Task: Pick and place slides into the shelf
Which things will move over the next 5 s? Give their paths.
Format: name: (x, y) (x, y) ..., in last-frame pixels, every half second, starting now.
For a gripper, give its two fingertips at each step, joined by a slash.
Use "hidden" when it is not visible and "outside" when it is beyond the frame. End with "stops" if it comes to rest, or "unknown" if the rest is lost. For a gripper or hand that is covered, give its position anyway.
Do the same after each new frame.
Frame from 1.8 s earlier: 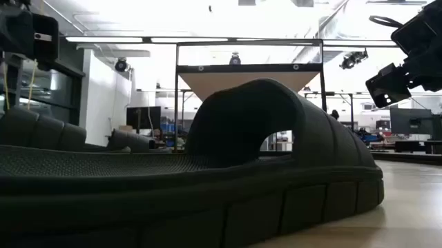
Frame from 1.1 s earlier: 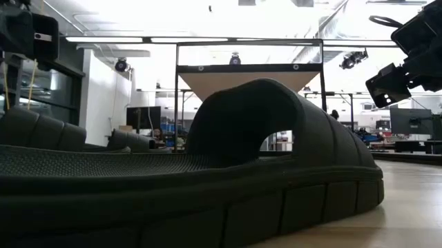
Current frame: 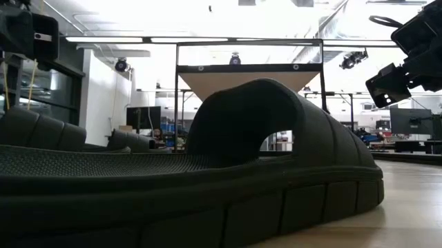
robot's left gripper: outside outside (2, 13)/outside (25, 2)/outside outside outside outside outside outside outside outside
robot's right gripper: (403, 71)/(375, 86) (403, 71)/(375, 86) (403, 71)/(375, 86) (403, 71)/(375, 86) (403, 71)/(375, 86) (390, 26)/(370, 55) (371, 14)/(364, 43) (346, 23)/(344, 47) outside/(342, 9) outside outside

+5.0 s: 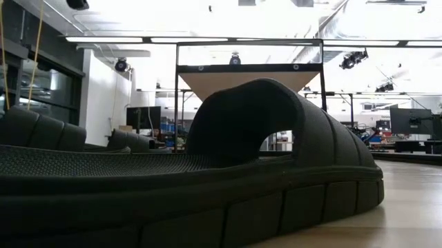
robot's right gripper: outside outside outside outside outside/(319, 45) (302, 18)/(316, 68) outside/(261, 31) (315, 18)/(327, 70) outside/(300, 24) outside outside

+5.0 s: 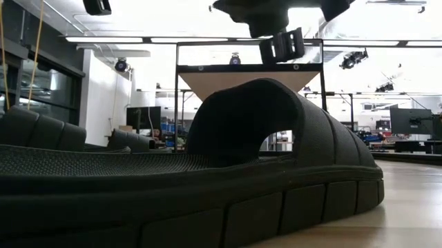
black slide sandal: (190, 174) (190, 174) (190, 174) (190, 174) (190, 174) (195, 172) (198, 170) (200, 167) (155, 88) (131, 7) hidden
robot's right gripper: outside outside outside/(306, 49) (300, 38)/(317, 91) (319, 81)/(335, 123) (319, 88)/(337, 143) (312, 80)/(327, 127) (318, 101)/(319, 104) (234, 14)/(234, 14) outside outside

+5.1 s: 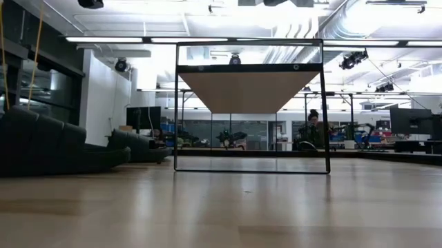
black slide sandal: hidden hidden hidden hidden (243, 0) (252, 6) (256, 15) (254, 23) (253, 28) (248, 40) (247, 41)
robot's right gripper: outside outside outside outside outside outside outside outside (282, 1)/(282, 2) (274, 14)/(274, 16) (280, 13)/(280, 13)

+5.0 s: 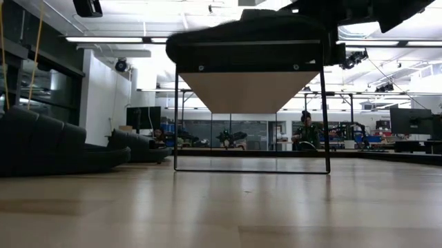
black slide sandal: (247, 41) (251, 52) (253, 55) (254, 56) (255, 56) (257, 55) stops
robot's right gripper: (280, 13)/(280, 13) (283, 26)/(283, 26) (290, 28)/(290, 28) (294, 40)/(294, 40) (297, 34)/(298, 39) (296, 26)/(300, 43) (312, 20)/(316, 37) (301, 5)/(303, 20) (293, 6)/(294, 19) (292, 11)/(294, 24) (295, 11)/(295, 24)

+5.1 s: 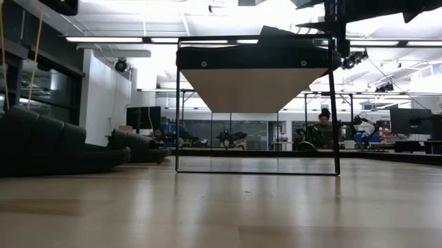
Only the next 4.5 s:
black slide sandal: (43, 147) (43, 147) (43, 147) (43, 147) (43, 147) (46, 146) (50, 146) (61, 146) (66, 145) (67, 130)
robot's left gripper: outside outside (53, 1)/outside outside/(27, 3) outside/(21, 63) (22, 123)/(67, 92) (37, 126)/(77, 99) (55, 115)/(60, 111) (58, 111)/(60, 110) (60, 92)/(60, 92)

